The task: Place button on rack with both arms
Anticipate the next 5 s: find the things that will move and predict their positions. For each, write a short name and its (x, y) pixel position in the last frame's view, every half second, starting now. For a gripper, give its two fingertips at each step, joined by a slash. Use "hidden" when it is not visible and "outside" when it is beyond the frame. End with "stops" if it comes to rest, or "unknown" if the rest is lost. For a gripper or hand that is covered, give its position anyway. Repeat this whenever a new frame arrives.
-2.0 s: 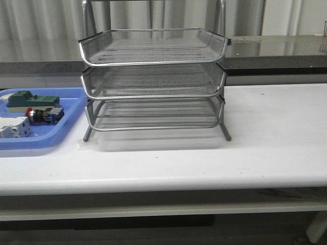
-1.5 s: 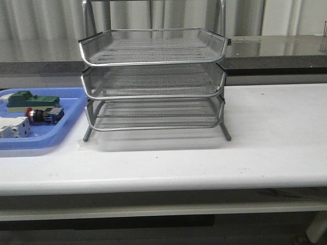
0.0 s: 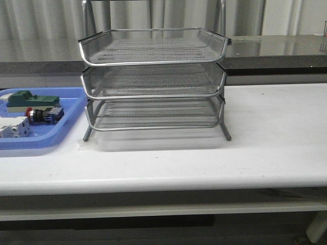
silver mesh tray: (153, 81) (153, 81) (153, 81) (153, 81) (153, 81) (153, 81) (153, 81) (152, 84) (151, 93) (150, 101) (150, 103)
robot's right gripper: outside outside (286, 75)/(306, 96) (238, 83)/(251, 100) (219, 80)/(230, 96) (208, 81)/(218, 95) (207, 88)/(210, 93) (206, 99)/(209, 104) (220, 124)/(223, 129) (228, 129)/(236, 141) (237, 125)/(256, 146)

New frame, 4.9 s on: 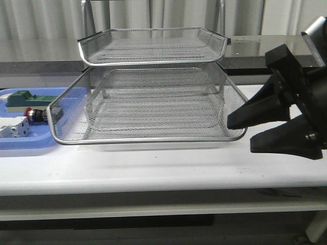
robot's right gripper: (231, 118)/(249, 140) (281, 126)/(306, 141) outside outside outside outside stops

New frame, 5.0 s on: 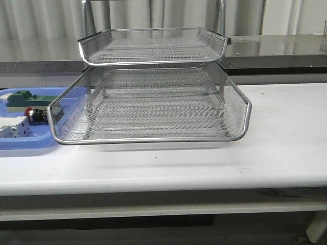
red push button: (44, 115) (44, 115) (44, 115) (44, 115) (44, 115) (44, 115) (44, 115) (43, 115) (43, 94) (43, 66) hidden
robot's left gripper: outside outside (28, 56)/(45, 66) (37, 102)/(48, 114) (38, 98)/(46, 112) (40, 106)/(47, 121) (43, 113)/(49, 128) (45, 119)/(50, 129) (44, 113)/(47, 119) (42, 56)/(48, 62) outside

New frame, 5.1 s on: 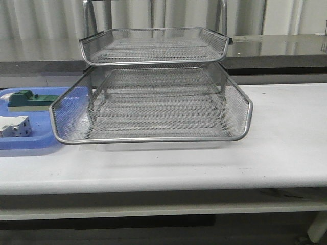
red push button: hidden hidden (133, 41) (139, 76) (143, 98) (145, 102) stops
robot's left gripper: outside outside (146, 41)/(152, 47) (152, 81)/(158, 89) (156, 98)/(162, 106) (152, 91)/(164, 105) (131, 5)/(150, 12) outside outside outside outside

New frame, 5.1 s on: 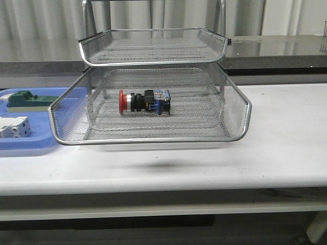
silver mesh tray: (150, 103) (150, 103) (150, 103) (150, 103) (150, 103) (150, 103) (150, 103) (151, 96) (153, 87) (153, 82) (153, 82)
red push button: (145, 102) (145, 102) (145, 102) (145, 102) (145, 102) (145, 102) (145, 102) (146, 94) (148, 83) (149, 78) (149, 78)
robot's right gripper: outside outside outside outside outside (229, 131)/(229, 131) (166, 177)/(166, 177) (161, 165)/(161, 165) (169, 130)/(169, 130) (167, 117)/(167, 117) (177, 87)/(177, 87)

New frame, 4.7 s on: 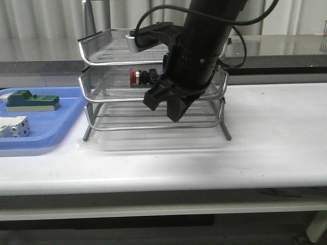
robot's right gripper: (170, 119)/(170, 119) (199, 58)/(199, 58) outside outside outside outside outside outside outside stops

